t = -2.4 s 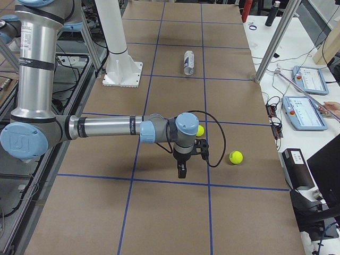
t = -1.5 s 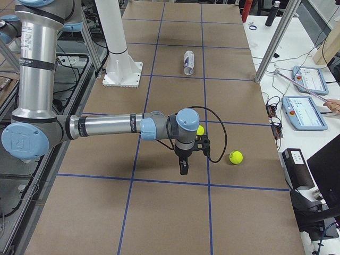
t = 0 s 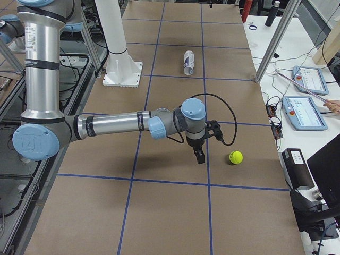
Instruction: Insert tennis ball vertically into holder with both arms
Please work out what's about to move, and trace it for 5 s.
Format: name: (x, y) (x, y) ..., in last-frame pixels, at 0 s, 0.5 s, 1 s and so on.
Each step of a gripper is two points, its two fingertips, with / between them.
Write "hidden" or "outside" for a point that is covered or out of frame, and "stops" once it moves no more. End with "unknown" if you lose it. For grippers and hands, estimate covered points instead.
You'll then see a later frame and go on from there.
robot's left gripper: (216, 7)/(211, 12) (216, 28)/(208, 31) (211, 46)/(201, 49) (199, 58)/(188, 60) (196, 63)/(184, 64) (194, 66)/(182, 67) (193, 68)/(181, 69) (192, 70)/(180, 72) stops

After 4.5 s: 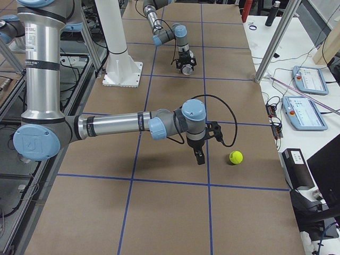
clear tennis ball can: (188, 63) (188, 63) (188, 61) (189, 55) (194, 48) (200, 42) (205, 49) (206, 55) (202, 60) (199, 64) (198, 65)
robot's left gripper: (192, 71)/(182, 73) (192, 71)/(182, 73) (192, 71)/(183, 73) (195, 59)/(185, 62) (199, 45)/(189, 49) (208, 34)/(199, 38) (215, 37)/(208, 39) (212, 48)/(205, 51) (208, 55)/(200, 57) stops

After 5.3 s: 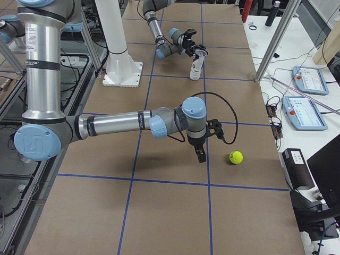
yellow tennis ball: hidden hidden hidden (198, 131) (198, 131) (199, 127) (204, 110) (206, 92) (203, 74) (201, 56) (199, 48)
robot's left gripper: (207, 55)/(198, 59) (204, 57)/(196, 61) (203, 58)/(194, 62) stops
robot's right gripper: (196, 145)/(201, 161) (196, 142)/(201, 158) (199, 125)/(200, 139) (198, 119)/(199, 131) (197, 122)/(198, 133) (198, 124)/(199, 132) (203, 105)/(204, 113) (207, 75)/(207, 83) (206, 50)/(205, 57) (201, 44)/(199, 51) (199, 44)/(198, 51)

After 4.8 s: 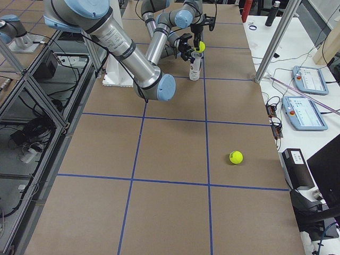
yellow tennis ball: (200, 47) (199, 50) (198, 53) stops
yellow tennis ball: (236, 157) (236, 157) (236, 157) (236, 157) (236, 157) (236, 157) (236, 157) (236, 155) (238, 149) (237, 132) (232, 94)
robot's right gripper: (199, 44)/(198, 51) (199, 42)/(197, 51) (200, 42)/(199, 52) (212, 58)/(214, 67) (234, 89)/(241, 99) (240, 124)/(249, 135) (237, 146)/(248, 157) (232, 152)/(242, 162) (232, 155)/(240, 162) (236, 131)/(241, 139) (230, 91)/(231, 99)

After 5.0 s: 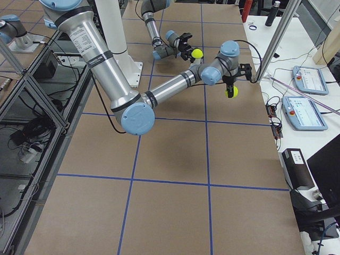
yellow tennis ball: (197, 54) (197, 54) (197, 54) (197, 60) (196, 67) (195, 74) stops
yellow tennis ball: (232, 91) (218, 70) (204, 48) (199, 44) (198, 46) (197, 48) (197, 51) (198, 54) (197, 60) (196, 66) (196, 66)
robot's right gripper: (229, 88)/(230, 97) (215, 51)/(214, 59) (201, 40)/(200, 47) (196, 45)/(194, 51) (195, 48)/(194, 53) (196, 47)/(195, 53) (196, 45)/(195, 53) (196, 50)/(196, 54) (197, 53)/(197, 56) (198, 49)/(198, 51) (207, 41)/(208, 51)

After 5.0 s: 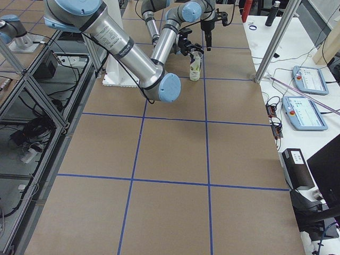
robot's left gripper: (203, 54)/(193, 58) (206, 46)/(197, 50) (209, 37)/(201, 42) (215, 29)/(208, 35) (219, 11)/(212, 17) outside/(208, 4) outside outside outside stops
robot's right gripper: (207, 42)/(209, 51) (217, 55)/(220, 65) (222, 83)/(228, 94) (218, 120)/(224, 133) (203, 153)/(208, 169) (193, 163)/(196, 181) stops

